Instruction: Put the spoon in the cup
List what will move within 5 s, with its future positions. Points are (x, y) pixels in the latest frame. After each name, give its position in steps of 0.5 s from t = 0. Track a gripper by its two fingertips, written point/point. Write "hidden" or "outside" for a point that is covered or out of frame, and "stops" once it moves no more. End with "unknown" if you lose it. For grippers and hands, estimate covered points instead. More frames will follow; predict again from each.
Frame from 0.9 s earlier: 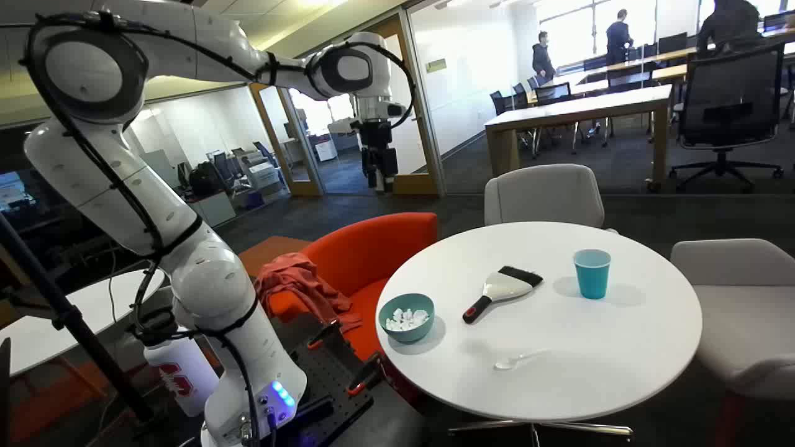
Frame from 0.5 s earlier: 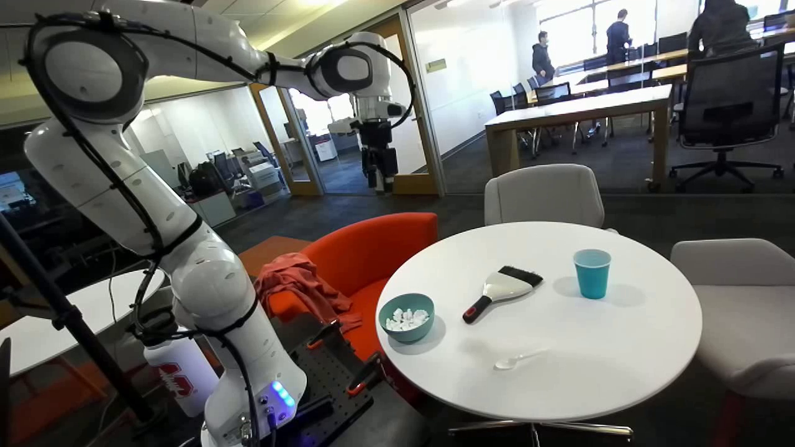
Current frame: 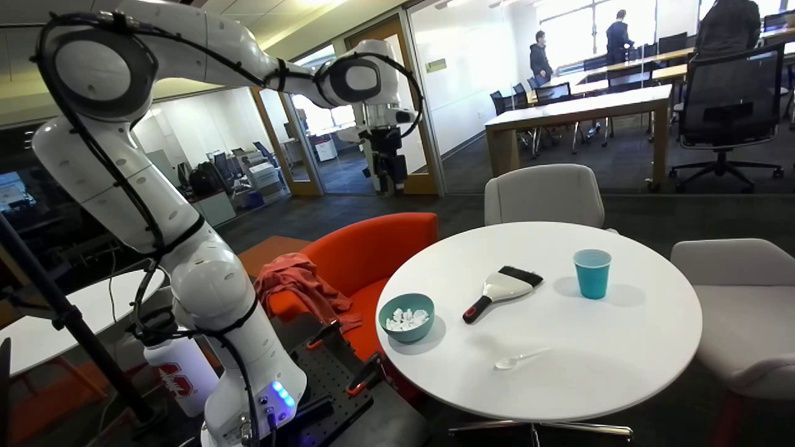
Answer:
gripper: (400, 197)/(385, 192) (447, 243)/(440, 230) (481, 305)/(479, 288) (496, 317)/(496, 300) (524, 334)/(514, 314) (532, 345)/(516, 324) (528, 347)/(514, 325) (531, 357)/(518, 333) (537, 365)/(523, 340) (530, 365)/(520, 345) (524, 352)/(522, 348)

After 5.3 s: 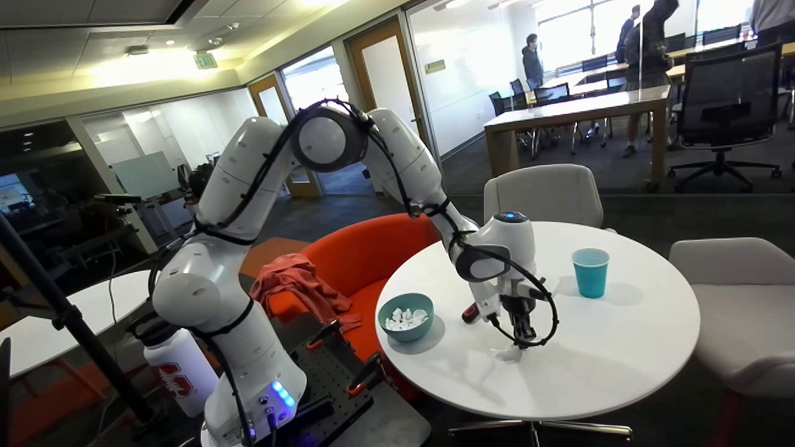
clear plastic spoon: (519, 351) (512, 303) (508, 292) (521, 281) (541, 274) hidden hidden hidden hidden hidden hidden
gripper: (525, 347)/(523, 345) (516, 303)/(515, 301) (512, 294)/(511, 291) (533, 276)/(533, 274) (549, 266)/(551, 264) (549, 262)/(551, 260) (558, 244)/(561, 243) (572, 229)/(575, 228) (575, 238)/(578, 237) (579, 249)/(583, 248) (581, 249)/(603, 243)

